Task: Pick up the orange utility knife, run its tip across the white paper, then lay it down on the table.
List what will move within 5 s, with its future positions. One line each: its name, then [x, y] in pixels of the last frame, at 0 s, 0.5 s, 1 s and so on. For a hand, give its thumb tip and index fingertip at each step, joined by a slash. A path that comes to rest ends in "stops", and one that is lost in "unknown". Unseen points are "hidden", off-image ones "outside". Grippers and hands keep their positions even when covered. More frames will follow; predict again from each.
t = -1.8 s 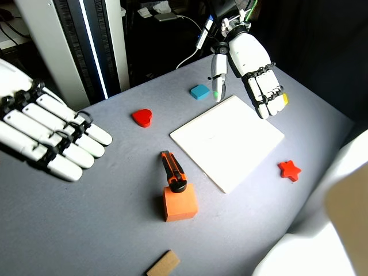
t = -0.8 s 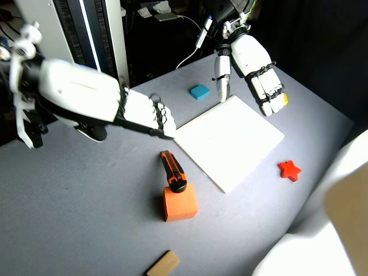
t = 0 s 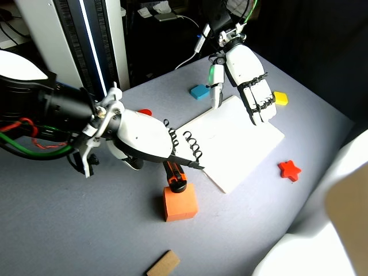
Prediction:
orange and black utility knife: [174, 171] [174, 171] [174, 171] [174, 171] [174, 171] [167, 175] hidden hidden [210, 151] [218, 146] [229, 140]
orange cube: [180, 202] [180, 202] [180, 202] [180, 202] [180, 202] [154, 211] [148, 212] stops
left robot hand: [139, 167]/[199, 146] [155, 171]/[211, 153] [159, 175]/[212, 158] [163, 179]/[214, 163] [166, 181]/[206, 170] [161, 192]/[174, 174] [171, 187]/[179, 167] [185, 179]/[193, 159] [206, 174]/[209, 152] [229, 168]/[225, 145] [247, 160]/[237, 137]
right robot hand: [216, 108]/[257, 124] [217, 108]/[258, 125] [217, 108]/[258, 125] [217, 109]/[258, 125] [216, 109]/[257, 126] [217, 109]/[256, 126] [220, 110]/[260, 127] [223, 111]/[264, 127] [235, 113]/[275, 128] [247, 115]/[286, 127] [251, 116]/[291, 126]

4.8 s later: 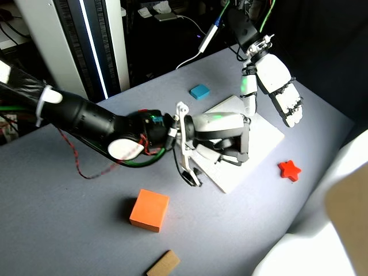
orange and black utility knife: [225, 142] [232, 137] [232, 131] [225, 132] [217, 138] [214, 140] hidden hidden [162, 162] [158, 162] [175, 177]
left robot hand: [239, 163]/[233, 141] [252, 156]/[240, 133] [252, 145]/[239, 125] [246, 145]/[233, 126] [239, 150]/[225, 130] [233, 154]/[221, 134] [204, 164]/[204, 145] [178, 172]/[185, 153] [156, 178]/[168, 160] [154, 170]/[177, 162] [153, 163]/[199, 149]
right robot hand: [251, 116]/[290, 126] [252, 116]/[291, 126] [252, 115]/[291, 126] [252, 115]/[290, 126] [252, 115]/[290, 126] [251, 116]/[289, 127] [238, 116]/[277, 131] [221, 113]/[260, 133] [206, 111]/[245, 132] stops

